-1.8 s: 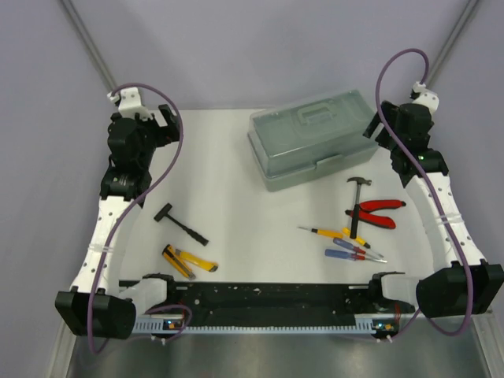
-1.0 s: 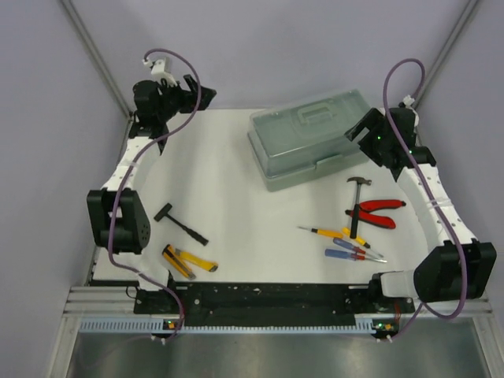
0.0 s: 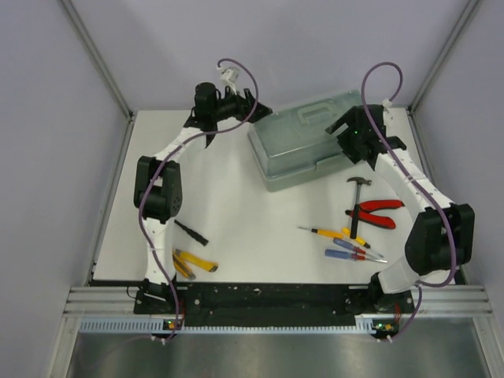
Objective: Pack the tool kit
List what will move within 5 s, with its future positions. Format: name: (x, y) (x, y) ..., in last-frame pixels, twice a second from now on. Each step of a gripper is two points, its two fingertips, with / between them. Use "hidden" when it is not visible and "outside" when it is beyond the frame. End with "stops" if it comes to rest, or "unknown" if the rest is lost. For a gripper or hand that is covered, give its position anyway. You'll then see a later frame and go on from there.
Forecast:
green toolbox with clear lid: (313, 139) (294, 142) (274, 149) (265, 159) (261, 164) (256, 166) (246, 168) (243, 168) stops
robot's left gripper: (258, 106)/(271, 110) (255, 121)/(265, 125) (230, 141)/(243, 147) (214, 118)/(235, 122) (231, 135)/(246, 131) (226, 157)/(239, 153) (216, 158)/(233, 155) (221, 138)/(237, 134) stops
robot's right gripper: (328, 130)/(344, 150) (321, 127)/(335, 142) (293, 137)/(310, 143) (283, 150)/(308, 153) (305, 152)/(326, 161) (291, 165)/(308, 174) (283, 168)/(299, 176) (279, 172)/(291, 182) (277, 164)/(279, 174) (275, 166)/(276, 175) (272, 168)/(274, 175)

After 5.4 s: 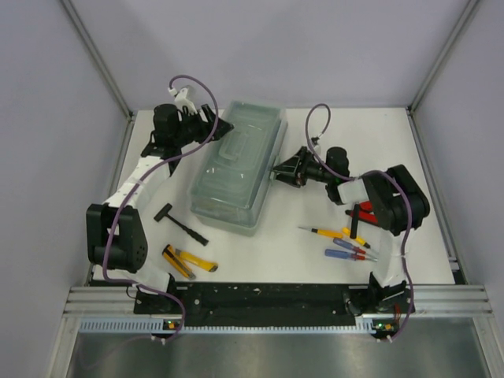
green toolbox with clear lid: (239, 167) (238, 167) (232, 164) (225, 158) (224, 158) (223, 158) (223, 158) (223, 158) (223, 158) stops
robot's left gripper: (223, 134)/(235, 131) (222, 133)/(236, 130) (220, 127)/(234, 124) (211, 123)/(225, 118) (205, 123)/(222, 118) (196, 140)/(216, 135) (196, 145)/(216, 140) (200, 139)/(218, 137) (202, 137)/(219, 136) stops
robot's right gripper: (272, 169)/(274, 176) (271, 166)/(277, 175) (266, 158)/(269, 167) (260, 137)/(265, 147) (263, 137)/(270, 148) (260, 148)/(265, 159) (257, 149)/(261, 160) (256, 153)/(258, 163) stops

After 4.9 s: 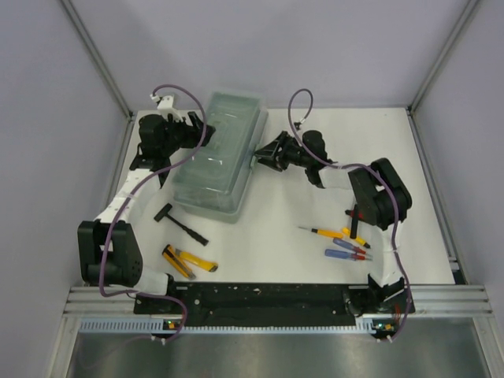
green toolbox with clear lid: (220, 156) (218, 154) (218, 153) (218, 152) (218, 152) (218, 152) (220, 152) (226, 154) (228, 155) (227, 156) (236, 160)
robot's left gripper: (200, 134)/(217, 134) (199, 133)/(216, 132) (201, 128)/(218, 128) (201, 127)/(217, 127) (201, 127)/(217, 127) (201, 127)/(217, 126) (202, 127)/(217, 124) (208, 128)/(222, 125) (206, 129)/(222, 125) (184, 155)/(200, 146) (192, 160)/(204, 152)
robot's right gripper: (253, 154)/(257, 160) (250, 152)/(254, 163) (249, 152)/(250, 162) (248, 154)/(250, 161) (249, 154)/(253, 162) (249, 154)/(254, 162) (254, 153)/(256, 161) (262, 158)/(265, 172) (281, 138)/(294, 152) (269, 133)/(279, 138) (251, 137)/(261, 140)

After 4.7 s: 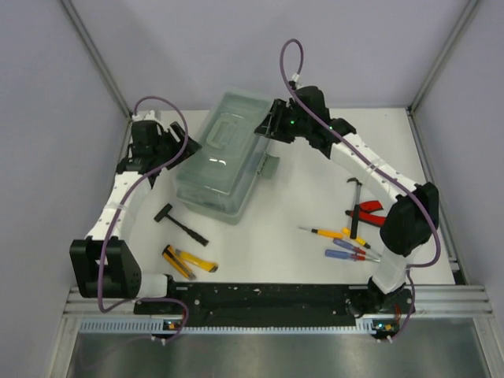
green toolbox with clear lid: (227, 157) (242, 163) (256, 166) (258, 166) (258, 166) (258, 166) (257, 165) (257, 165) (257, 165) (263, 161) (269, 156)
robot's left gripper: (184, 157)/(199, 147) (209, 161)/(220, 156) (226, 164)/(238, 160) (228, 162)/(238, 158) (228, 161)/(238, 157) (226, 159)/(238, 154) (226, 147)/(238, 144) (242, 146)/(250, 144) (249, 148)/(253, 146) (252, 147)/(252, 146) (253, 131)/(253, 131)
robot's right gripper: (256, 132)/(265, 134) (249, 134)/(259, 136) (240, 133)/(254, 136) (231, 136)/(246, 139) (231, 134)/(245, 139) (232, 129)/(241, 137) (233, 127)/(239, 135) (233, 127)/(239, 135) (249, 126)/(258, 135) (294, 136)/(306, 144) (307, 155)/(320, 164)

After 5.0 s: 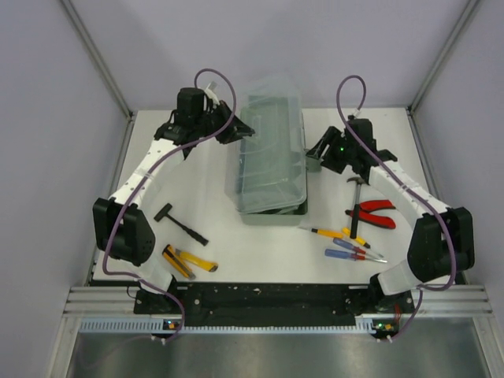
green toolbox with clear lid: (269, 156) (266, 154) (263, 152) (257, 144) (253, 141) (251, 140) (247, 140) (243, 141) (240, 141) (243, 143) (248, 145)
robot's left gripper: (253, 131)/(253, 131) (246, 131)/(246, 130) (234, 127)/(235, 127) (206, 123)/(206, 123) (202, 123)/(202, 122) (200, 125)/(200, 124) (191, 125)/(192, 121) (188, 135)/(190, 130) (185, 142)/(187, 135) (179, 153)/(181, 144) (179, 154)/(181, 147)
robot's right gripper: (308, 155)/(320, 163) (307, 169)/(317, 174) (302, 178)/(309, 180) (308, 170)/(314, 173) (321, 166)/(327, 169) (319, 166)/(328, 171) (302, 160)/(315, 166) (301, 172)/(313, 177) (302, 172)/(313, 177) (306, 171)/(314, 175) (310, 172)/(317, 176)

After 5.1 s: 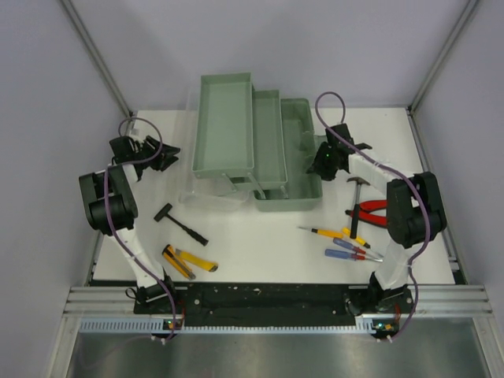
green toolbox with clear lid: (250, 146) (236, 142) stops
claw hammer with black handle: (357, 206) (357, 206) (357, 206) (357, 206) (357, 206) (357, 206) (354, 204) (345, 187) (299, 140) (278, 153) (266, 158)
robot's left gripper: (178, 156)/(180, 149) (163, 144)/(167, 135) (156, 153)/(162, 143) (138, 137)/(155, 119) (153, 125)/(168, 110) (147, 127)/(164, 113) (136, 128)/(156, 114) (129, 129)/(150, 114) (133, 133)/(152, 118) (142, 137)/(159, 122) (145, 145)/(160, 129)
robot's right gripper: (309, 172)/(316, 176) (299, 175)/(301, 176) (298, 173)/(302, 175) (305, 139)/(322, 146) (347, 174)/(359, 180) (353, 190)/(365, 195) (359, 195)/(360, 196) (356, 172)/(357, 172) (297, 123)/(298, 123) (277, 141)/(278, 141) (268, 148)/(268, 148)

